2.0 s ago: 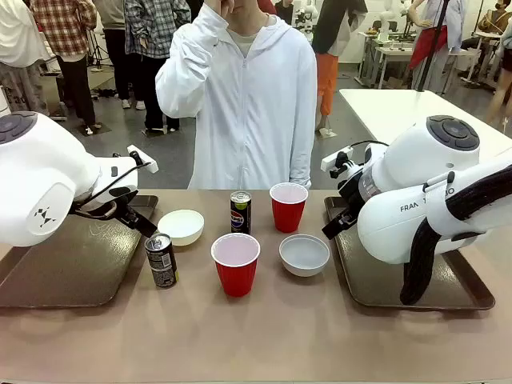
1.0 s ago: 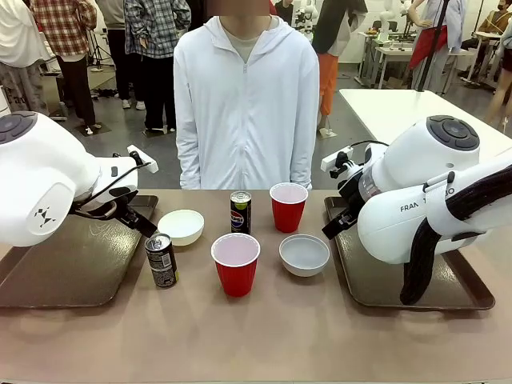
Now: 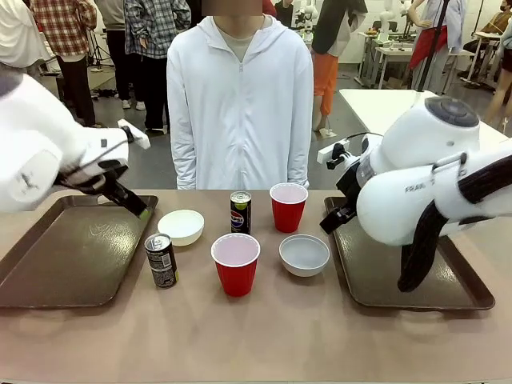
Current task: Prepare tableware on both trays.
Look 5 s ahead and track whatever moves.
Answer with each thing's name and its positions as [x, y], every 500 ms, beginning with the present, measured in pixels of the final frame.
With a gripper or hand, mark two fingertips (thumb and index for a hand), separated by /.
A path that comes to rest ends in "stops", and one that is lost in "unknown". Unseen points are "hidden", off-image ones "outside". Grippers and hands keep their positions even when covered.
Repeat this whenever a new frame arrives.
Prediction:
hand on the right: outside outside outside outside outside outside outside outside [264, 157]/[266, 165] [226, 205]/[249, 212] [229, 203]/[242, 210]
robot's left gripper: [143, 216]/[116, 198] [107, 242]/[84, 226] [97, 246]/[74, 231] [95, 226]/[84, 227] [31, 186]/[36, 210] [9, 187]/[12, 217] outside outside outside outside [66, 147]/[33, 160]
robot's right gripper: [351, 214]/[325, 231] [392, 235]/[365, 254] [408, 240]/[381, 263] [416, 228]/[395, 234] [483, 241]/[472, 223] outside/[504, 216] outside/[510, 211] stops

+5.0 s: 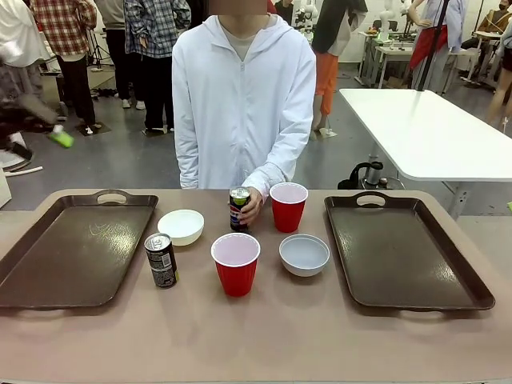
black Pepsi can: [239, 210] [239, 139] [297, 132] [378, 167] [401, 195] [406, 201] stops
white bowl: [181, 227] [181, 227] [181, 227] [181, 227] [181, 227] [181, 227] [181, 227] [187, 224] [178, 223] [134, 206] [65, 214]
hand on the left: outside outside outside outside outside outside outside outside outside [218, 172]/[216, 182] [255, 232]/[214, 244]
hand on the right: [229, 203]/[242, 210] [229, 136]/[236, 141] [284, 128]/[299, 133] [363, 161]/[391, 165] [390, 192]/[418, 187] outside outside outside outside outside outside
robot's left gripper: [66, 147]/[33, 160] [123, 161]/[84, 160] [162, 188]/[128, 190] [169, 208]/[136, 211] [170, 212]/[137, 214] [171, 226]/[153, 225] [178, 220]/[167, 220] [172, 221]/[170, 221] [161, 218]/[159, 218] [111, 203]/[109, 203] [48, 215]/[46, 215]

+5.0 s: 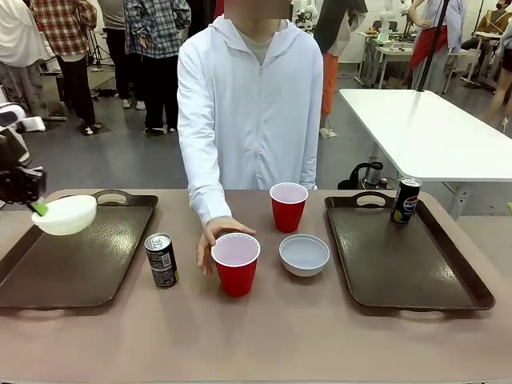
white bowl: [65, 214] [60, 215] [64, 226] [56, 246] [44, 252] [53, 254] [78, 253] stops
red plastic cup: [235, 264] [228, 220] [156, 186] [91, 189] [84, 204] [82, 210] stops
hand on the left: [255, 232]/[214, 244] [240, 193]/[213, 206] [170, 162]/[144, 170] [106, 162]/[85, 168] [97, 167]/[86, 174] outside outside outside outside outside outside
robot's left gripper: [48, 215]/[46, 215] [29, 208]/[28, 208] [45, 225]/[43, 225] [18, 257]/[17, 257] [1, 254]/outside [41, 248]/[40, 248] [72, 249]/[43, 249] [72, 241]/[36, 242] [60, 225]/[22, 227] [57, 221]/[18, 224] [51, 214]/[18, 222]

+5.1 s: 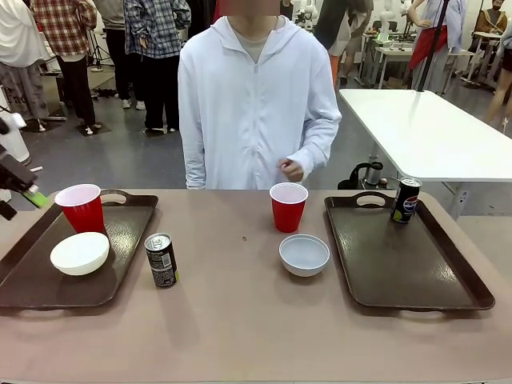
red plastic cup: [288, 206] [288, 206] [260, 145] [238, 93] [258, 102] [355, 196] [379, 222] stops
hand on the right: [278, 165]/[282, 170] [282, 197]/[310, 208] [252, 146]/[267, 157] [228, 102]/[233, 113] [245, 107]/[260, 113] [341, 193]/[367, 197] [364, 214]/[395, 218] [297, 166]/[298, 172] outside outside outside
robot's left gripper: [44, 208]/[15, 219] outside outside stops
robot's right gripper: outside [473, 203]/[436, 187] [403, 208]/[357, 206] [396, 206]/[350, 207] [365, 211]/[324, 214] [382, 241]/[338, 248] [415, 253]/[365, 262] [358, 240]/[317, 241] [332, 245]/[296, 245] [332, 244]/[299, 244] [323, 250]/[305, 250]

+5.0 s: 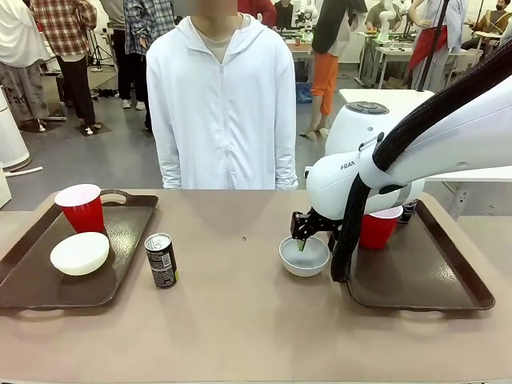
black Pepsi can: [162, 261] [162, 261] [162, 261] [162, 261] [161, 260] [161, 245] [146, 203] [121, 206] [121, 210] stops
grey bowl: [304, 255] [299, 255] [293, 253] [313, 236] [383, 236] [402, 233] [388, 236] [385, 247] [385, 249] [385, 255] [384, 260]
hand on the left: outside outside outside [198, 170]/[190, 187] [175, 222]/[140, 255] [176, 233]/[148, 253] [159, 194]/[133, 209] [135, 200]/[107, 206] [144, 189]/[127, 194] outside outside
robot's right gripper: [323, 250]/[305, 250] [317, 251]/[313, 251] [314, 250]/[313, 250] [339, 226]/[338, 226] [419, 239]/[418, 239] [427, 230]/[426, 230] [409, 240]/[408, 240] [408, 245]/[407, 245] [408, 246]/[407, 246] [408, 251]/[407, 251] [419, 255]/[395, 254]

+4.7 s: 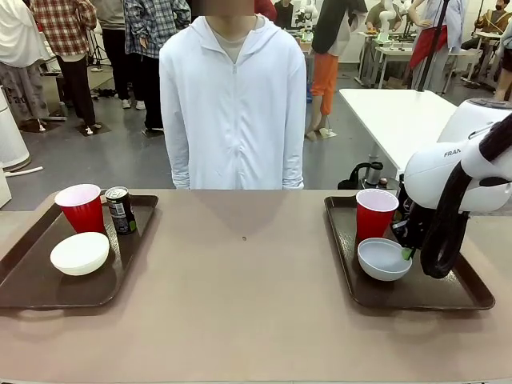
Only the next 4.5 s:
robot's right gripper: [409, 257]/[404, 257] [424, 250]/[394, 249] [444, 239]/[406, 237] [452, 237]/[410, 236] [451, 238]/[409, 237] [451, 238]/[409, 236] [459, 209]/[433, 196] [496, 195]/[487, 166] outside outside

